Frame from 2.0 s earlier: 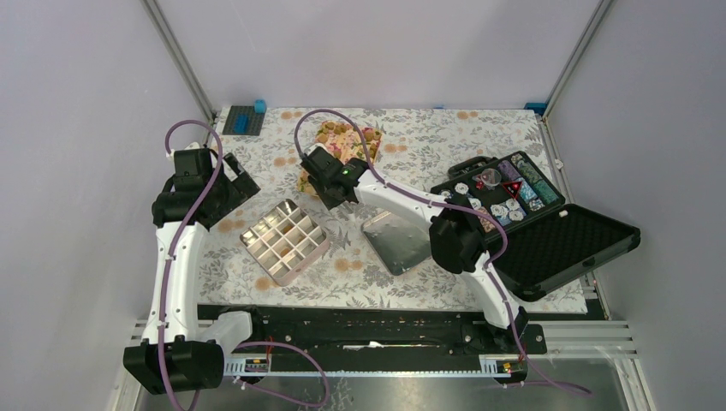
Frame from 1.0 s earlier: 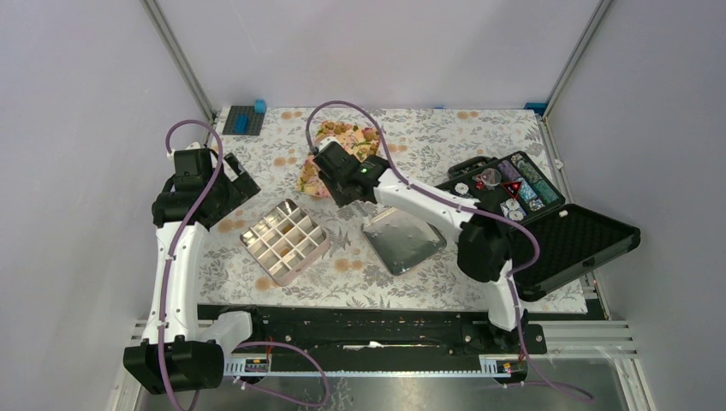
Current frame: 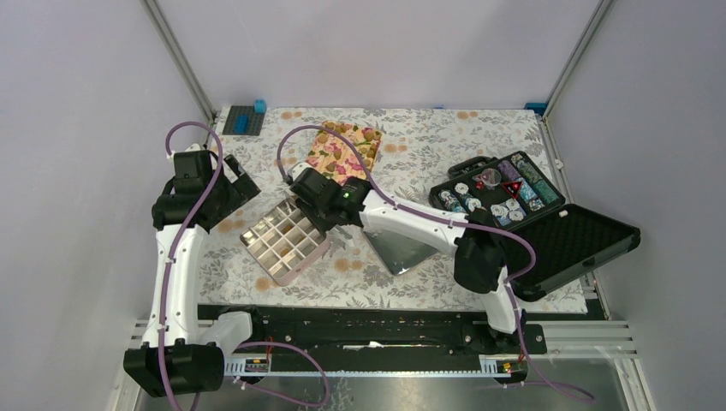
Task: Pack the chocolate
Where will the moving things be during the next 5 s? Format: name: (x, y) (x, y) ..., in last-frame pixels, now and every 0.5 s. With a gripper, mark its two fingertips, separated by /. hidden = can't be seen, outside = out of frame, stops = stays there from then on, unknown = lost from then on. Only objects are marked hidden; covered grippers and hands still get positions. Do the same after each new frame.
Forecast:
metal tongs: (324, 221) (319, 225) (326, 219) (334, 212) (342, 202) (336, 205) (327, 202) (325, 201) (325, 202) (333, 203) (346, 205)
robot's right gripper: (319, 223)/(327, 216) (315, 229)/(322, 222) (312, 230)/(321, 221) (313, 220)/(319, 215) (334, 199)/(342, 194) (332, 207)/(341, 200) (320, 202)/(330, 195) (320, 202)/(330, 195) (320, 201)/(329, 195) (333, 207)/(340, 201) (343, 204)/(352, 198)

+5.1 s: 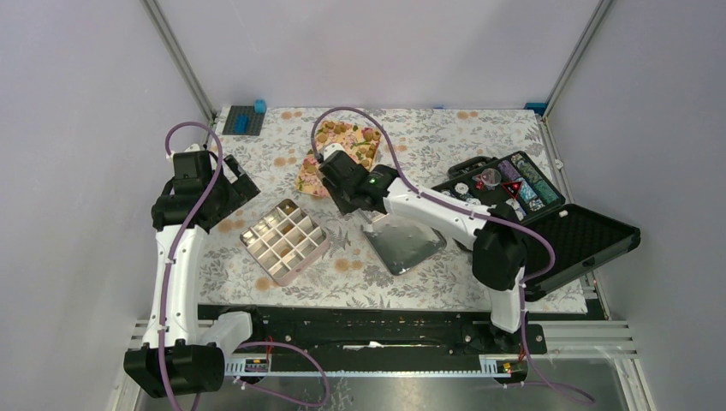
metal tongs: (349, 205) (344, 222) (336, 234) (334, 238) (335, 235) (341, 215) (337, 200) (330, 199) (328, 195) (332, 194) (345, 203)
robot's right gripper: (343, 203)/(352, 198) (332, 227)/(340, 220) (327, 237)/(335, 230) (324, 242)/(334, 233) (327, 238)/(333, 232) (331, 217)/(337, 212) (330, 199)/(340, 192) (326, 200)/(337, 192) (323, 193)/(336, 185) (327, 194)/(335, 189) (344, 195)/(352, 190)

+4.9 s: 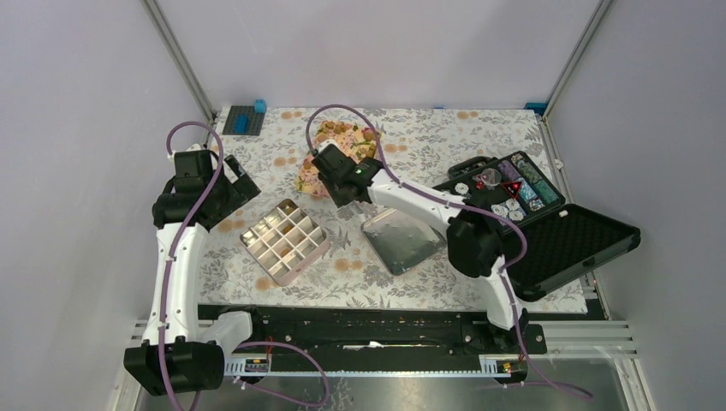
metal tongs: (345, 198) (347, 220) (343, 234) (342, 240) (341, 243) (341, 247) (339, 249) (335, 252) (333, 250) (335, 234) (350, 194)
robot's right gripper: (341, 197)/(349, 192) (342, 212)/(350, 207) (336, 238)/(343, 231) (335, 243)/(343, 236) (334, 246)/(342, 239) (336, 249)/(343, 242) (336, 251)/(344, 244) (332, 253)/(340, 245) (329, 254)/(338, 244) (328, 227)/(334, 220) (344, 195)/(355, 188)

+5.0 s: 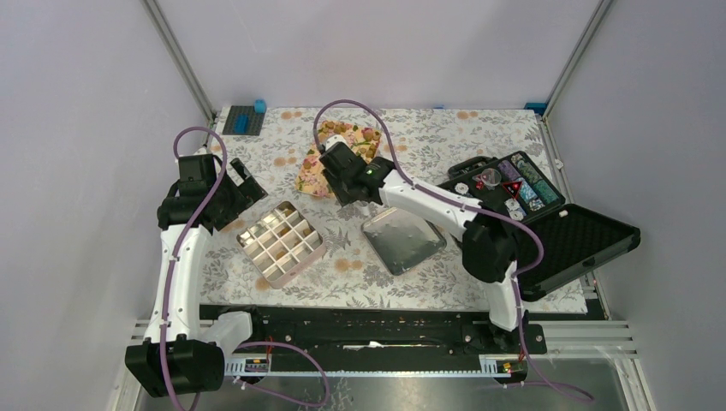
metal tongs: (349, 195) (353, 181) (346, 165) (350, 168) (360, 191) (352, 237) (347, 256) (346, 252) (351, 236) (381, 183) (379, 178)
robot's right gripper: (344, 195)/(355, 188) (349, 185)/(360, 179) (340, 168)/(353, 162) (348, 170)/(354, 168) (372, 186)/(379, 183) (348, 243)/(355, 238) (342, 256)/(349, 251) (340, 261)/(350, 254) (346, 242)/(351, 238) (378, 183)/(386, 181) (377, 179)/(386, 176)

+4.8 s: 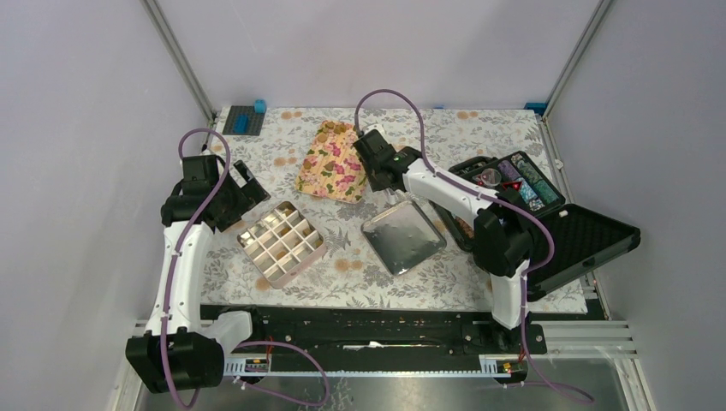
metal tongs: (380, 179) (376, 175) (374, 176) (372, 177) (372, 176) (364, 187) (348, 224) (337, 248) (337, 249) (369, 205) (385, 173)
robot's right gripper: (378, 182)/(387, 179) (373, 177)/(383, 172) (371, 181)/(383, 176) (368, 183)/(380, 178) (369, 183)/(377, 179) (365, 180)/(373, 176) (330, 255)/(337, 248) (331, 258)/(337, 251) (330, 259)/(337, 251) (349, 222)/(353, 219) (383, 173)/(392, 170)

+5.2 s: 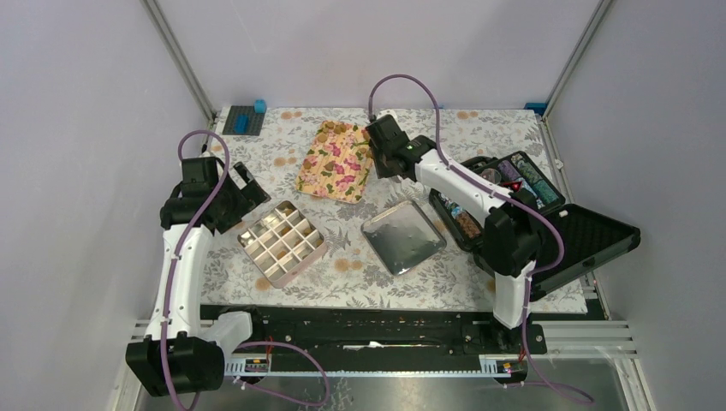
metal tongs: (387, 166) (380, 160) (378, 163) (379, 172) (378, 169) (378, 168) (379, 165) (377, 169) (376, 174) (375, 179) (374, 182)
robot's right gripper: (383, 170)/(391, 167) (375, 165)/(385, 162) (373, 169)/(384, 166) (374, 182)/(384, 179) (369, 176)/(379, 173) (370, 174)/(381, 171) (371, 169)/(383, 166) (369, 177)/(381, 173) (369, 185)/(381, 180) stops

